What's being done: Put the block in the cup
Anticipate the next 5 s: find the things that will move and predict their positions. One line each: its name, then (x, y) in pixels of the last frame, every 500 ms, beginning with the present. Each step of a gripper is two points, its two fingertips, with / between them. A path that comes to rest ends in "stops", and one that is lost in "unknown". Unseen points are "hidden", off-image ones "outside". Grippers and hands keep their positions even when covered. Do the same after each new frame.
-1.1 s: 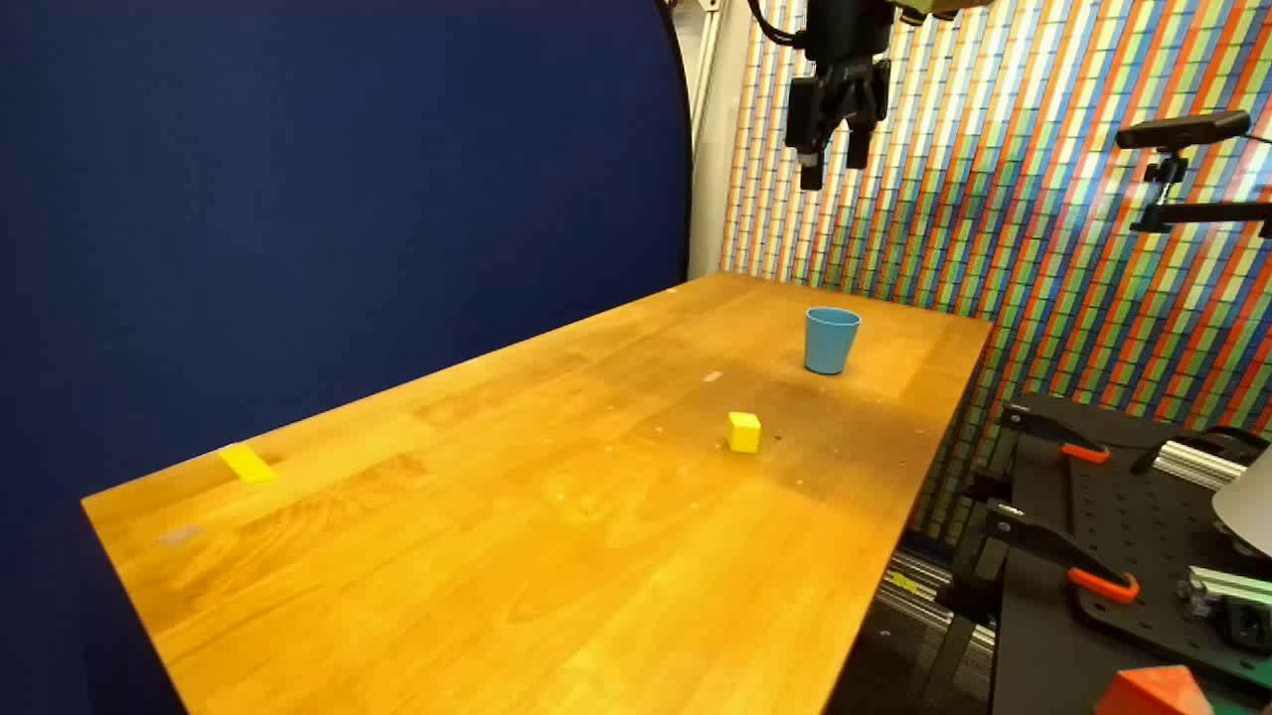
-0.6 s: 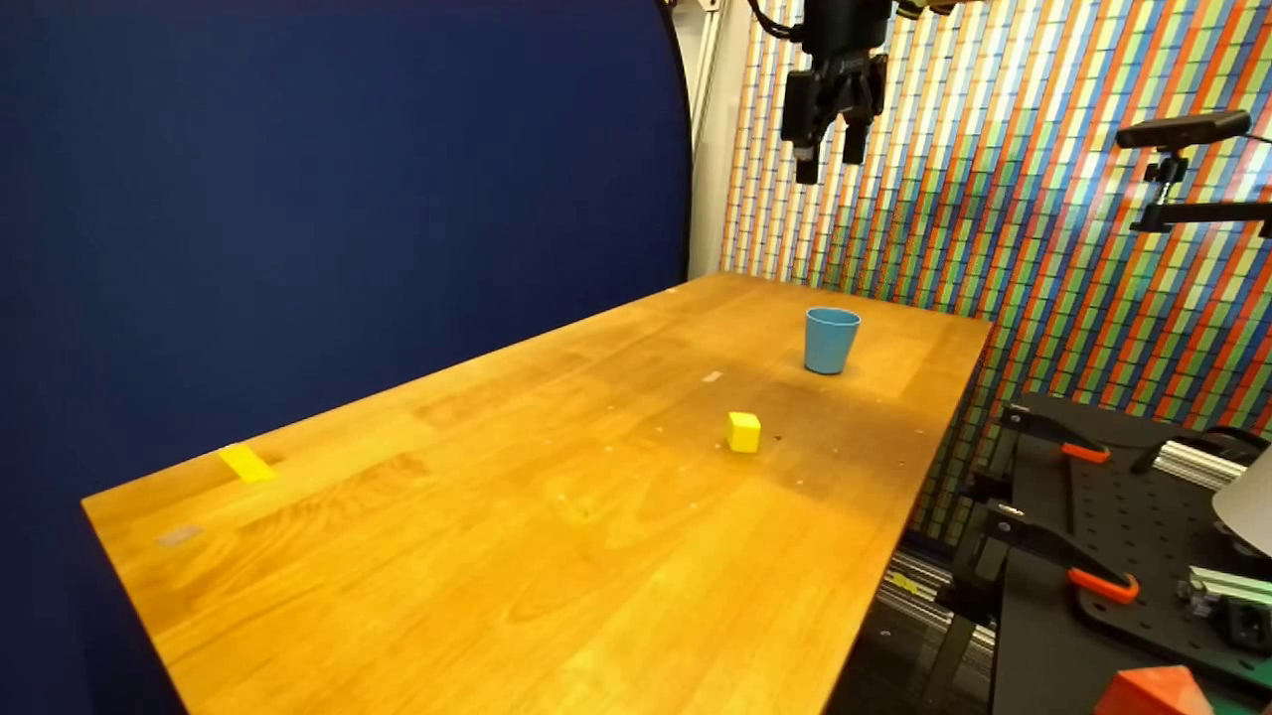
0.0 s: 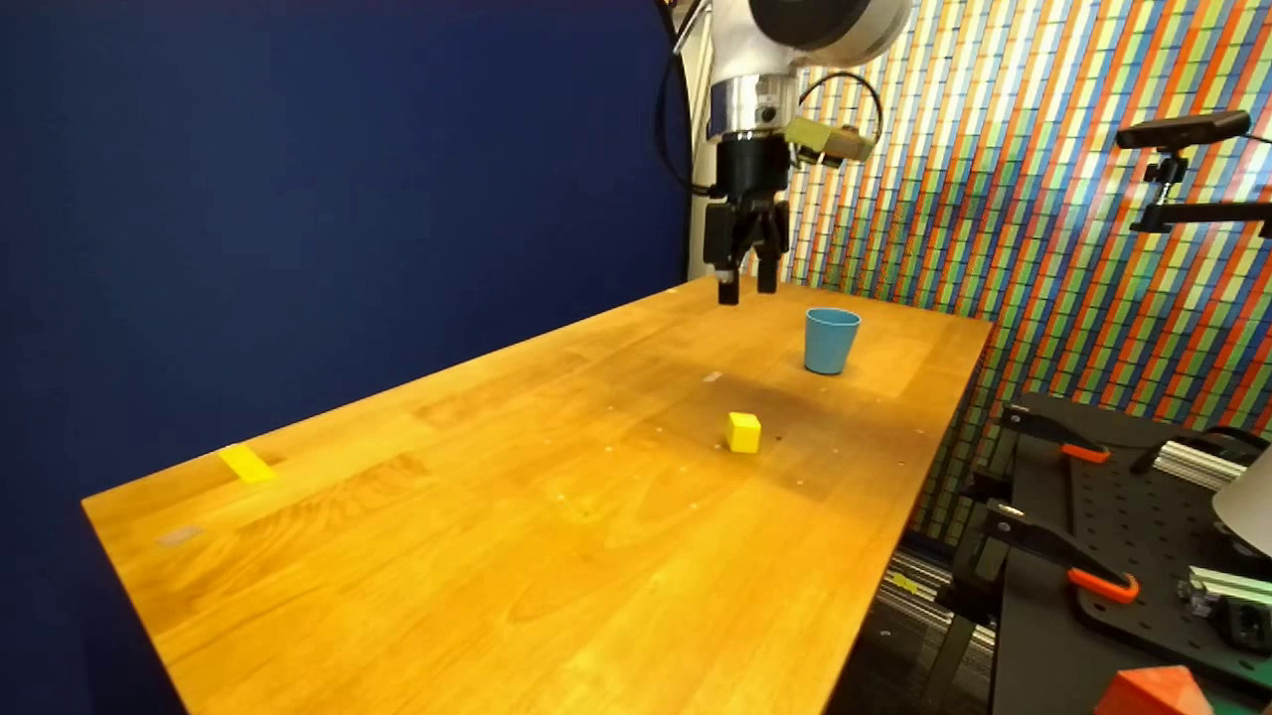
yellow block: (743, 433) (743, 433) (743, 433) (746, 419) (755, 377) (764, 335) (782, 305) (814, 294) hidden hidden hidden
gripper: (765, 293)/(731, 305) (731, 380)/(698, 395) (735, 411)/(702, 430) (754, 426)/(718, 447) (761, 435)/(743, 445) (768, 381)/(746, 388) (792, 298)/(767, 300) (830, 300)/(803, 301) (845, 309)/(816, 309) (857, 299)/(799, 299) (831, 269)/(764, 280)

